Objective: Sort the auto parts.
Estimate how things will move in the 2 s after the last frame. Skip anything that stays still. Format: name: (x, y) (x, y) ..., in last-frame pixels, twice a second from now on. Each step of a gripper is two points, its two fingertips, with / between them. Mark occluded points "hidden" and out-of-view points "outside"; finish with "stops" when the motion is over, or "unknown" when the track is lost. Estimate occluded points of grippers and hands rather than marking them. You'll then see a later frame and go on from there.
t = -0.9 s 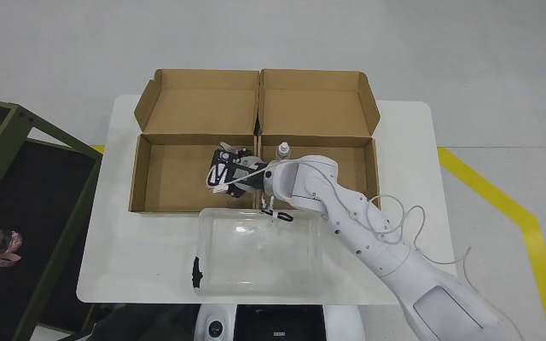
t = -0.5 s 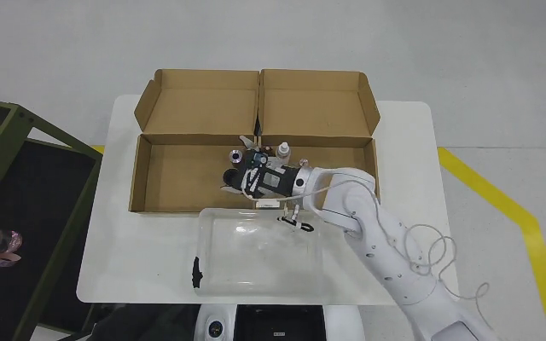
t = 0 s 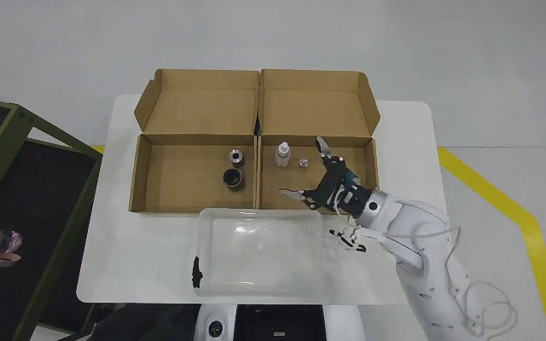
robot's right gripper: (280, 194)/(314, 139) (336, 204)/(383, 157) (367, 212)/(420, 173) (372, 212)/(426, 174) (372, 212)/(426, 174)

